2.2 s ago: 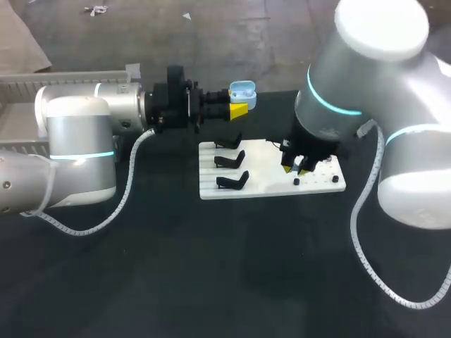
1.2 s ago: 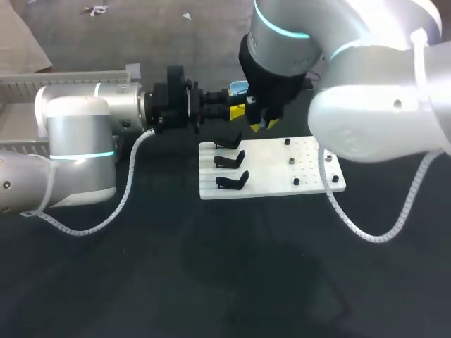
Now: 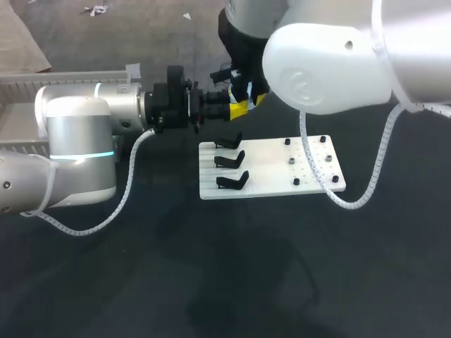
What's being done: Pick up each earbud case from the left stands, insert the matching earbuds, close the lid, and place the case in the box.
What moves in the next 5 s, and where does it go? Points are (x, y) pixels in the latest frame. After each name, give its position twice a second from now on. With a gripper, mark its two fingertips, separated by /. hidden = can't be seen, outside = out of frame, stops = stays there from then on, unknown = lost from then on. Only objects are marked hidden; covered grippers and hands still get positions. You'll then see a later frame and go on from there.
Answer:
light blue earbud: (250, 102) (246, 98) (242, 93) stops
robot's right gripper: (246, 104)/(254, 101) (241, 87)/(248, 84) (236, 88)/(243, 84) (236, 91)/(243, 87) (236, 90)/(243, 87) (236, 90)/(243, 87) (236, 91)/(243, 88) stops

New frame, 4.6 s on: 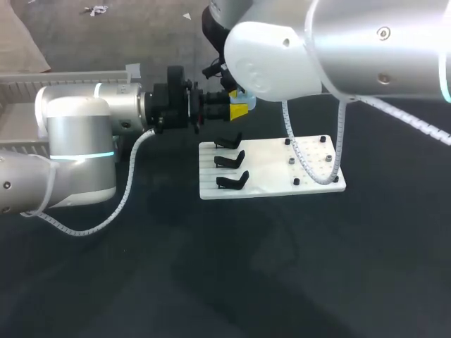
light blue earbud case: (243, 96) (243, 96) (243, 96) (243, 96) (243, 96) (243, 96) (243, 96) (228, 85) (181, 63) (123, 59) (95, 87)
robot's left gripper: (246, 100)/(247, 107) (246, 100)/(247, 107) (247, 99)/(247, 107) (246, 99)/(247, 106) (246, 99)/(247, 106) (246, 99)/(247, 106) (246, 99)/(247, 106) (242, 95)/(243, 102) (185, 60)/(188, 68) (120, 57)/(123, 65) (96, 89)/(100, 96)
robot's right gripper: (235, 94)/(242, 90) (236, 94)/(243, 91) (234, 96)/(245, 90) (232, 91)/(244, 85) (239, 66)/(252, 60) (245, 78)/(256, 73) (246, 84)/(257, 80) (248, 68)/(269, 64) (255, 85)/(298, 79) (249, 97)/(292, 92) (246, 109)/(289, 104)

